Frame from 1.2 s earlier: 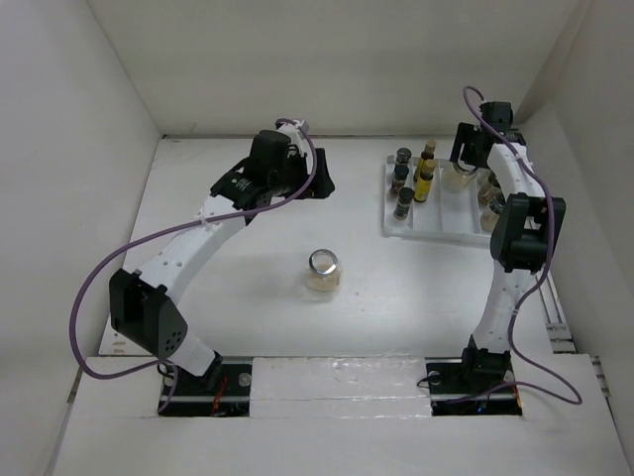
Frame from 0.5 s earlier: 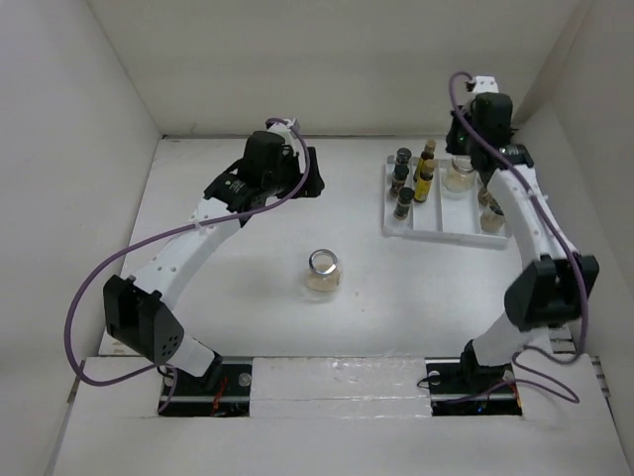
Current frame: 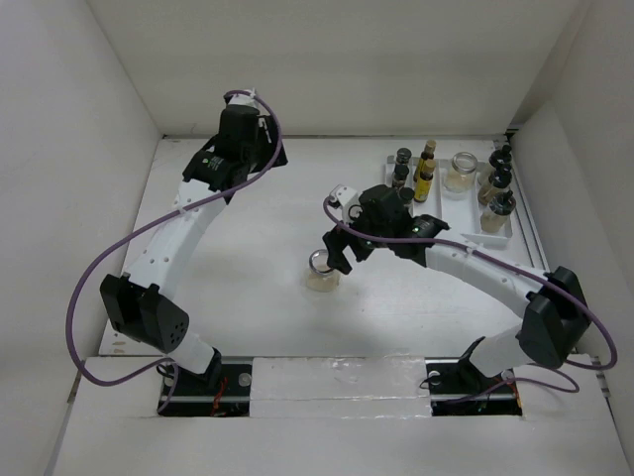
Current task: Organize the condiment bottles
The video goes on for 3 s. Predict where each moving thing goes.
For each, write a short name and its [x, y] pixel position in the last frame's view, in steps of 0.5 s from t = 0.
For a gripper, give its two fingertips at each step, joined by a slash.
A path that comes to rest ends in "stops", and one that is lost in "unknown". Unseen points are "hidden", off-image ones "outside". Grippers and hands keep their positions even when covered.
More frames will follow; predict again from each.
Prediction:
round glass jar with metal rim: [323, 271] [323, 271] [323, 271] [364, 213] [423, 201] [464, 205] [463, 204]
robot's left gripper: [257, 157]/[282, 152] [251, 166]/[276, 159] [251, 166]/[276, 159] [254, 167]/[289, 157] [312, 184]/[348, 189] [314, 182]/[350, 187] [309, 177]/[346, 182]
robot's right gripper: [328, 263]/[348, 240] [316, 271]/[332, 246] [315, 278]/[329, 253] [339, 229]/[358, 214] [452, 177]/[480, 182] [459, 194]/[484, 202] [454, 179]/[486, 188]

